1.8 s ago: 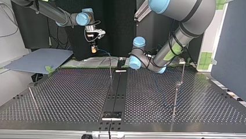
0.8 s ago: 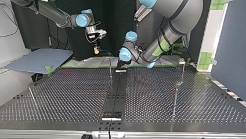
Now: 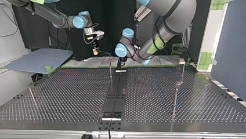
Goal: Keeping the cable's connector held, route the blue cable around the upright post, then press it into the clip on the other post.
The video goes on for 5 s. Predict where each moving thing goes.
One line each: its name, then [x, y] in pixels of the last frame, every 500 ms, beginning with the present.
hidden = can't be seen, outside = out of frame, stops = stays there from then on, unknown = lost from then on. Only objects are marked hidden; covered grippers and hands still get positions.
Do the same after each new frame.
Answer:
robot's left gripper: [122, 62] [120, 61] [123, 63] [121, 63] [122, 64] [121, 62] [120, 62] [117, 62] [116, 64] [118, 65] [118, 65]
robot's right gripper: [97, 52] [98, 51] [95, 51] [94, 51] [94, 51] [90, 52] stops

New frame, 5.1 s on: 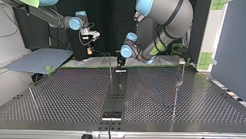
robot's left gripper: [118, 65] [121, 63] [120, 60] [118, 61] [116, 62] [116, 61] [116, 62] [115, 66] [116, 67] [118, 70] [120, 72]
robot's right gripper: [91, 51] [91, 51] [89, 52] [89, 51] [88, 56] [87, 56] [87, 57] [87, 58] [85, 62] [84, 65] [82, 66]

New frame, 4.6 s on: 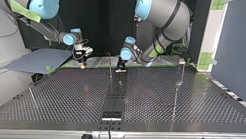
robot's left gripper: [119, 70] [120, 72] [120, 71] [120, 66] [116, 65] [115, 59] [113, 59] [113, 59] [112, 59] [111, 59] [107, 57]

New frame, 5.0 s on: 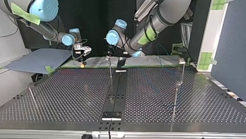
robot's left gripper: [107, 57] [112, 56] [118, 51] [124, 46] [129, 41] [135, 38] [136, 40] stops

